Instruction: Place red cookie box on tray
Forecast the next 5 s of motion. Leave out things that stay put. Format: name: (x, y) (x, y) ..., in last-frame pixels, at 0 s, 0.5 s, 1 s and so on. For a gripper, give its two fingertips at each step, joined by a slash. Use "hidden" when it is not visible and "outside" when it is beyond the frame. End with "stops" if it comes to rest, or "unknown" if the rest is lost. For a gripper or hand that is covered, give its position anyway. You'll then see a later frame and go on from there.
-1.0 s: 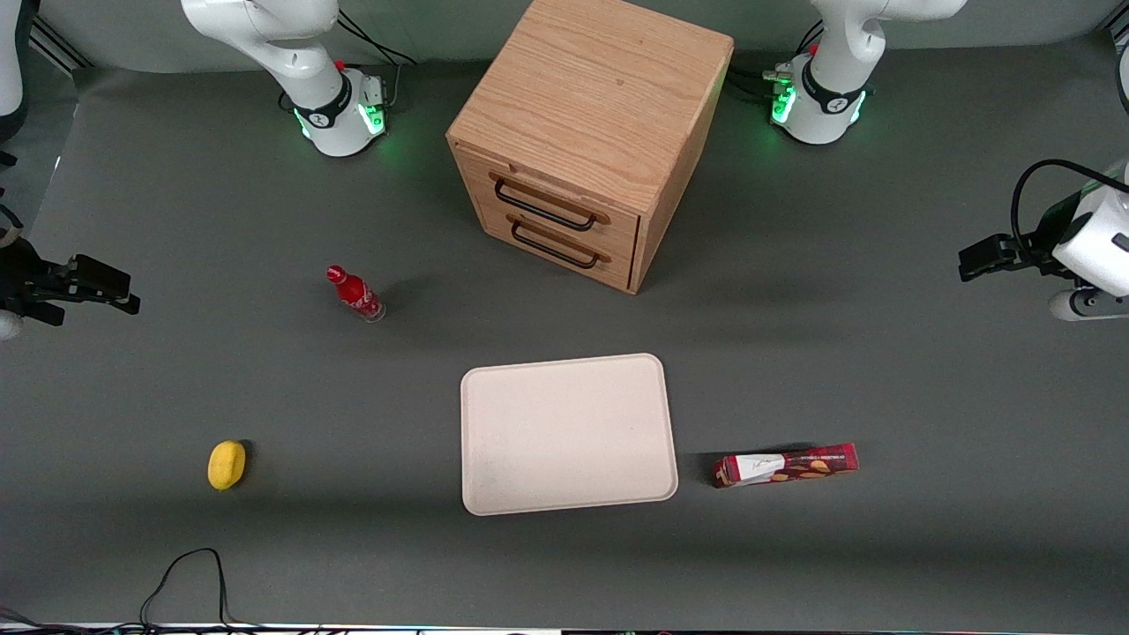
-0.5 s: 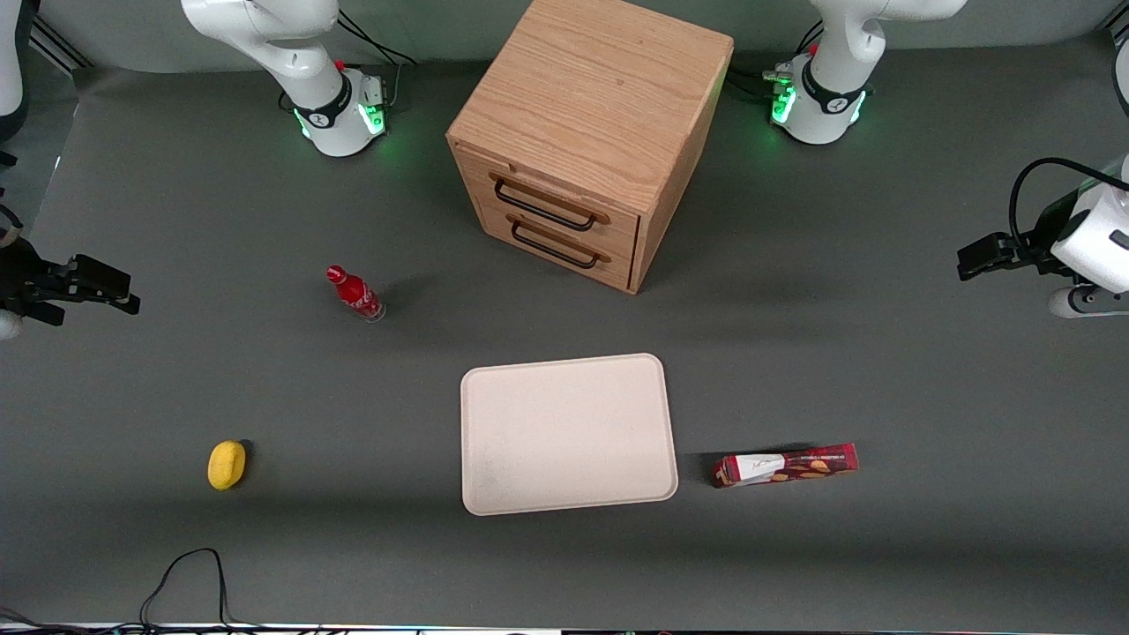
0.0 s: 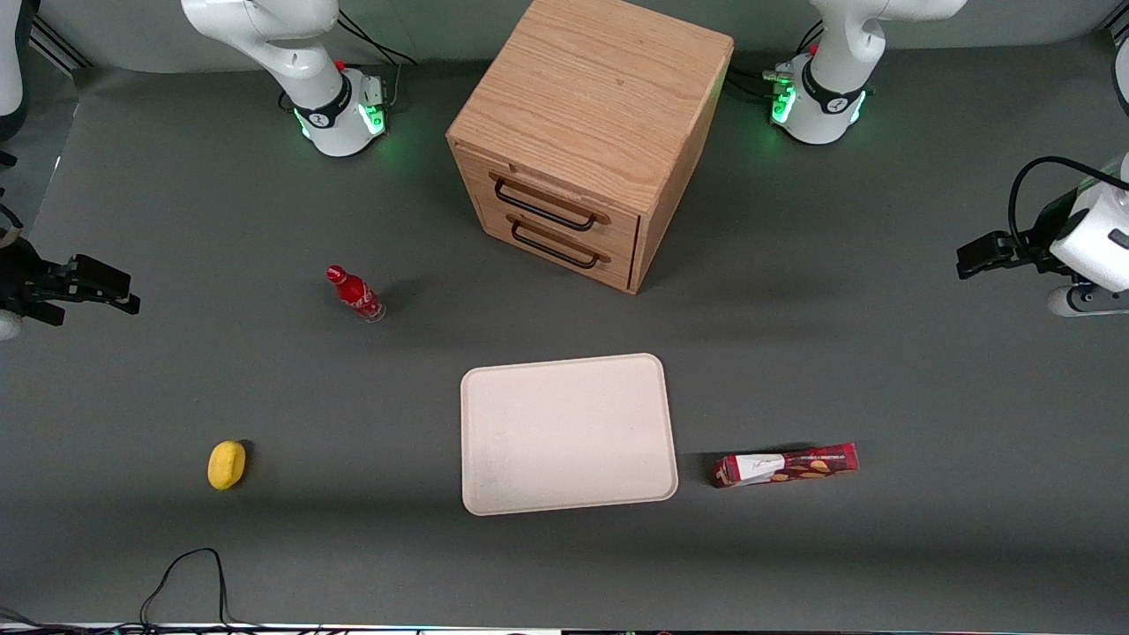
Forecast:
red cookie box: (785, 466) (785, 466) (785, 466) (785, 466) (785, 466) (785, 466) (785, 466) (785, 466) (785, 466) (786, 461) (834, 432)
gripper: (961, 272)/(1033, 267) (941, 270)/(1016, 268) (833, 254)/(912, 270) (770, 299)/(829, 344) (821, 320)/(852, 385) (819, 377)/(835, 440) (784, 415)/(797, 470) (771, 425)/(784, 477) (770, 431)/(780, 472) (776, 455)/(777, 457) (823, 436)/(824, 438)

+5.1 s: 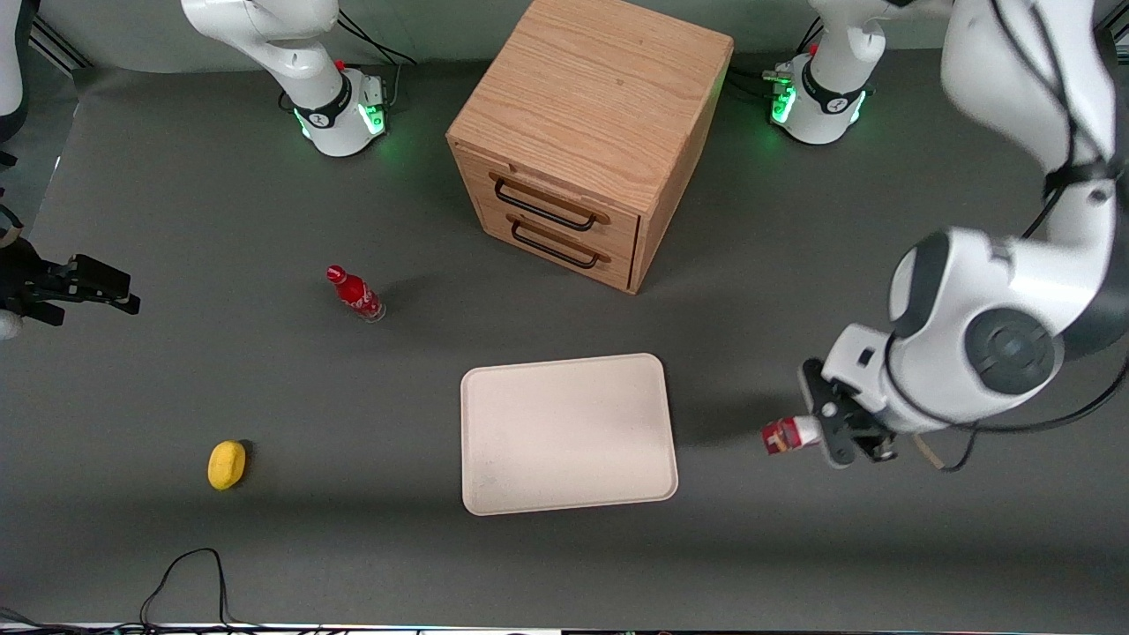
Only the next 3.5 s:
red cookie box: (845, 425) (890, 358) (781, 383) (669, 408) (642, 412) (638, 417) stops
gripper: (841, 418)/(842, 420) (894, 347)/(895, 349) (749, 378)/(751, 380) (653, 412)/(655, 412) (636, 420)/(638, 420) (634, 422)/(640, 421) (616, 428)/(660, 420) (653, 396)/(712, 385)

